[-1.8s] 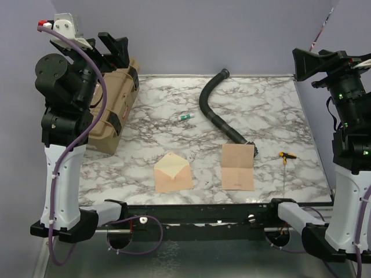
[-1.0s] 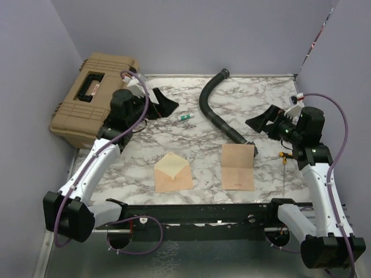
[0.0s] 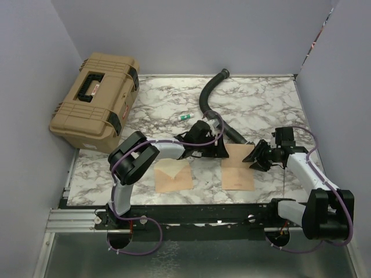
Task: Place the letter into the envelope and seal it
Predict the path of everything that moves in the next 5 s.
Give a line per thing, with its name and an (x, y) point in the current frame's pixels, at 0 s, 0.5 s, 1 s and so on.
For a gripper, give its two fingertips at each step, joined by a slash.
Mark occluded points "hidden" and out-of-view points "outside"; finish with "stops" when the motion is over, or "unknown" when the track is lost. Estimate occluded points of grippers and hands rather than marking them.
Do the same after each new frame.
tan paper letter: (238, 167) (230, 157) (223, 144) (223, 127) (222, 126) (222, 124) (227, 99) (228, 97) (221, 106) (214, 113) (207, 121)
robot's left gripper: (218, 156)/(228, 156) (228, 155)/(228, 155) (212, 135)/(212, 135) (214, 114)/(214, 114) (209, 113)/(209, 113) (209, 109)/(210, 110) (210, 103)/(211, 105) (210, 101)/(210, 101) (206, 94)/(206, 94) (205, 91)/(205, 91) (203, 106)/(203, 106)
robot's right gripper: (244, 160)/(250, 166) (244, 163)/(250, 168) (242, 137)/(254, 146) (241, 108)/(249, 109) (241, 110)/(243, 106) (236, 107)/(236, 107) (246, 80)/(246, 80) (245, 77)/(245, 77) (242, 106)/(241, 97) (244, 109)/(244, 96) (232, 110)/(231, 97)

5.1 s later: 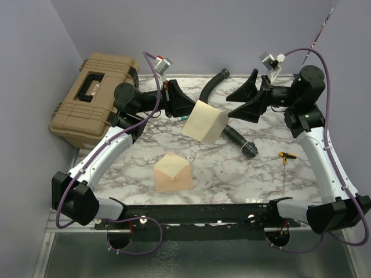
tan paper letter: (205, 122) (204, 120) (204, 118) (212, 112) (210, 118) (211, 122) (210, 120) (207, 107) (210, 94) stops
robot's left gripper: (203, 109)/(203, 109) (204, 109)/(204, 109) (198, 108)/(197, 112) (156, 95)/(172, 97) (199, 102)/(209, 114) (206, 110)/(209, 121) (210, 114)/(210, 117) (208, 105)/(208, 105) (209, 90)/(209, 90) stops
robot's right gripper: (229, 114)/(226, 100) (226, 128)/(223, 123) (222, 120)/(222, 120) (224, 104)/(224, 104) (218, 115)/(218, 115) (220, 116)/(220, 116) (218, 111)/(218, 111) (219, 96)/(222, 94) (220, 93)/(220, 95) (217, 91)/(216, 91) (213, 92)/(213, 92)

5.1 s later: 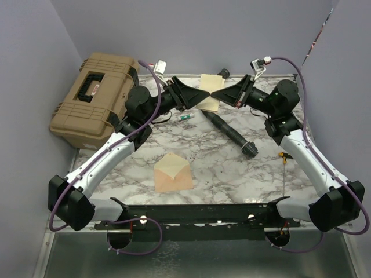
tan paper letter: (210, 93) (213, 123) (214, 128) (215, 134) (216, 136) (216, 135) (213, 143) (211, 145) (209, 145) (209, 148) (211, 159)
peach envelope: (173, 174) (173, 174) (174, 173) (186, 161) (190, 157) (191, 156) (192, 159) (192, 161) (192, 162) (193, 162) (198, 163)
robot's left gripper: (203, 93)/(208, 92) (166, 166)/(180, 158) (158, 181)/(173, 173) (169, 164)/(184, 160) (179, 142)/(194, 141) (166, 165)/(181, 162) (171, 162)/(184, 158) (169, 159)/(182, 154) (169, 164)/(182, 158) (177, 158)/(189, 153) (179, 155)/(192, 151)
robot's right gripper: (212, 93)/(212, 93) (215, 123)/(215, 123) (215, 130)/(215, 130) (216, 131)/(216, 131) (218, 137)/(218, 137) (217, 135)/(217, 135) (214, 145)/(214, 145) (222, 150)/(222, 150) (208, 143)/(208, 143) (210, 146)/(210, 146) (215, 157)/(215, 157)

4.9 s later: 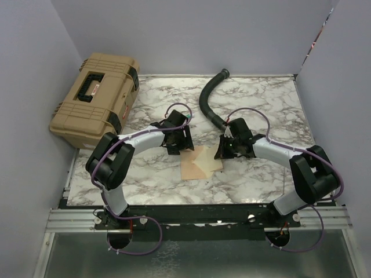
tan paper letter: (212, 159) (209, 160) (206, 161) (205, 161) stops
robot's left gripper: (180, 153)/(193, 150) (177, 162)/(186, 159) (180, 164)/(188, 161) (180, 164)/(189, 161) (185, 165)/(192, 161) (185, 166)/(193, 162) (185, 166)/(193, 162) (186, 165)/(194, 162) (187, 165)/(194, 162) (175, 156)/(187, 151) (174, 111)/(191, 113)
robot's right gripper: (215, 157)/(215, 157) (212, 159)/(212, 159) (209, 160)/(209, 160) (206, 160)/(206, 160) (202, 161)/(202, 161) (201, 160)/(205, 161) (205, 161)/(210, 162) (202, 161)/(205, 161) (199, 161)/(202, 162) (205, 143)/(213, 144) (213, 138)/(222, 138)

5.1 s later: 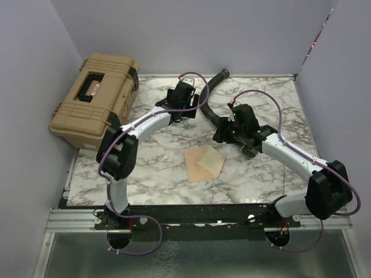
green and white glue stick: (185, 117) (185, 117) hidden hidden (190, 114) (197, 117) (199, 124) (199, 125) (199, 124) (198, 123) (193, 124)
robot's left gripper: (174, 108)/(191, 111) (180, 113)/(188, 117) (182, 117)/(187, 121) (184, 116)/(185, 116) (189, 119)/(190, 119) (197, 121)/(197, 122) (197, 128)/(197, 128) (197, 129)/(197, 129) (195, 124)/(199, 131) (197, 128)/(198, 129) (195, 129)/(195, 131)
robot's right gripper: (214, 137)/(223, 137) (216, 133)/(225, 133) (215, 131)/(224, 131) (216, 130)/(225, 131) (214, 123)/(225, 127) (204, 114)/(211, 119) (204, 115)/(209, 118) (202, 120)/(204, 122) (202, 119)/(202, 120) (201, 120)/(202, 120) (217, 109)/(217, 110)

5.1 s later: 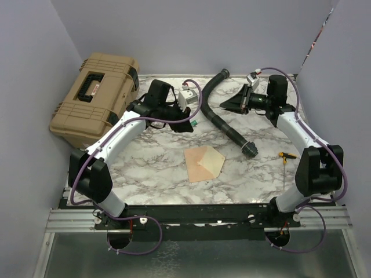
green and white glue stick: (192, 125) (189, 120) (186, 112) (186, 109) (188, 105) (193, 101) (195, 102) (195, 104) (191, 112) (189, 103) (188, 96)
robot's left gripper: (193, 129)/(194, 130) (191, 125)/(192, 126) (187, 114)/(188, 115) (187, 112)/(188, 113) (188, 110)/(190, 111) (197, 100)/(198, 101) (200, 105)/(201, 106) (195, 101)/(201, 106) (193, 106)/(196, 109) (194, 108)/(195, 108) (192, 88)/(193, 88)
robot's right gripper: (220, 107)/(221, 108) (216, 123)/(218, 123) (222, 140)/(223, 140) (217, 143)/(224, 141) (211, 121)/(222, 118) (196, 96)/(207, 94) (195, 92)/(197, 92) (193, 95)/(195, 95) (189, 101)/(190, 101) (187, 99)/(196, 97) (190, 103)/(197, 99)

